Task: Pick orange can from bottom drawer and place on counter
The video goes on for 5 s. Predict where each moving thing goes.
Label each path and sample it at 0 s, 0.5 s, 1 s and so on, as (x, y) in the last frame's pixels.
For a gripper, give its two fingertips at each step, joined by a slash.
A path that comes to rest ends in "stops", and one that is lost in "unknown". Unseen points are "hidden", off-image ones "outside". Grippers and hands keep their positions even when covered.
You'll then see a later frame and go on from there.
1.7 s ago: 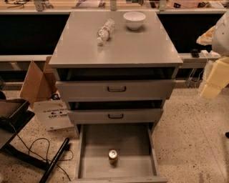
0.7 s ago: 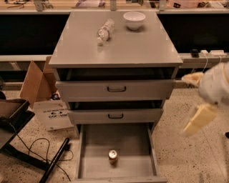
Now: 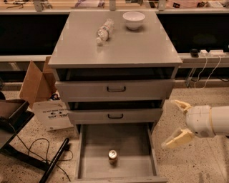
robot gripper with yellow fingers: (172, 102)/(162, 146) (169, 104)/(160, 147) (167, 107)/(157, 147) (160, 120)/(150, 159) (150, 129)/(143, 164) (144, 136)/(139, 168) (140, 139)/(136, 169) (135, 139)/(131, 168) (127, 139)/(122, 168) (118, 142)/(114, 168) (112, 144)/(109, 166)

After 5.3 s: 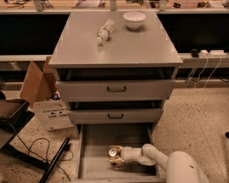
orange can: (113, 156) (113, 155) (114, 152) (115, 145) (117, 136) (120, 120) (127, 93) (126, 79) (126, 71) (131, 53) (134, 39)
robot gripper with yellow fingers: (110, 147)/(109, 161) (110, 147)/(108, 159) (111, 144)/(108, 155) (111, 137)/(109, 146) (113, 126)/(109, 135) (116, 110)/(111, 119) (121, 81)/(116, 91) (120, 68)/(115, 77) (120, 60)/(114, 69) (124, 41)/(118, 50) (127, 27)/(122, 35)

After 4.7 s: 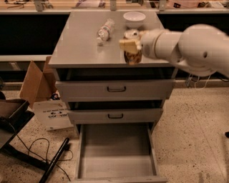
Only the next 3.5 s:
orange can: (132, 47) (135, 36) (137, 24) (137, 20) (136, 34) stops
robot gripper with yellow fingers: (125, 35)/(120, 44) (128, 23)/(123, 30) (130, 11)/(126, 17) (131, 8)/(127, 12) (131, 23)/(127, 28) (130, 24)/(126, 29) (130, 25)/(126, 30) (130, 22)/(122, 29)

